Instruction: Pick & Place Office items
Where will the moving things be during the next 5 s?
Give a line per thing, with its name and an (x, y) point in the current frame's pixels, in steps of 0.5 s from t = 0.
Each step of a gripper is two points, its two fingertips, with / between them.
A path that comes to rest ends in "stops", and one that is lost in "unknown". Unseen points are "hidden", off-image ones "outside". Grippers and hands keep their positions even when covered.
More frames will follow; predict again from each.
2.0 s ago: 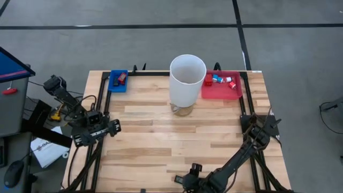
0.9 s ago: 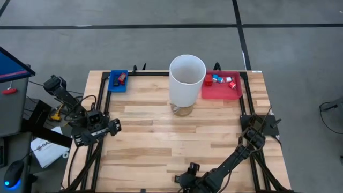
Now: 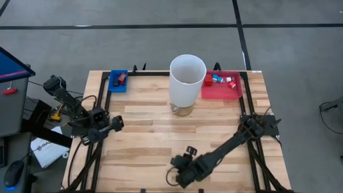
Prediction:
small dark green box: (175, 162) (166, 143) (156, 137) (152, 129) (151, 121) (151, 121) (148, 111) (138, 103) (129, 95) (129, 82) (122, 82)
robot's left gripper: (120, 129)/(106, 136) (145, 119)/(142, 132) (151, 118)/(147, 131) (150, 119)/(145, 132) (151, 117)/(148, 128) (151, 117)/(151, 119) (147, 109)/(146, 112) (129, 99)/(130, 101) (125, 99)/(126, 99) (122, 83)/(124, 82) (115, 81)/(116, 81)
robot's right gripper: (179, 168)/(181, 162) (168, 147)/(171, 141) (156, 138)/(157, 134) (156, 135)/(157, 132) (155, 125)/(155, 122) (155, 125)/(156, 122) (151, 117)/(153, 112) (164, 133)/(168, 127) (181, 142)/(186, 135) (203, 134)/(210, 127) (205, 132)/(212, 126)

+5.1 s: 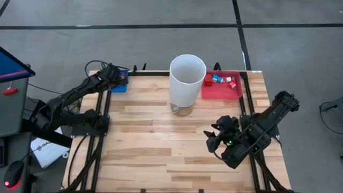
robot's left gripper: (115, 82)/(117, 81) (117, 84)/(118, 83) (115, 83)/(119, 82) (122, 85)/(126, 87) (138, 92)/(139, 94) (140, 106)/(140, 108) (131, 107)/(131, 109) (134, 113)/(134, 115) (135, 116)/(135, 118) stops
robot's right gripper: (204, 131)/(211, 125) (206, 132)/(213, 127) (208, 133)/(215, 127) (210, 130)/(217, 125) (211, 125)/(218, 121) (211, 122)/(218, 119) (210, 119)/(218, 116) (209, 122)/(216, 121) (209, 123)/(216, 122) (210, 123)/(217, 122) (201, 123)/(207, 115)

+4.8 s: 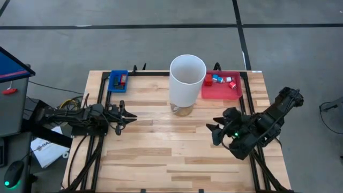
robot's right gripper: (207, 124)/(214, 119) (186, 120)/(189, 109) (180, 118)/(179, 107) (195, 112)/(196, 103) (211, 111)/(212, 104) (216, 111)/(217, 105) stops

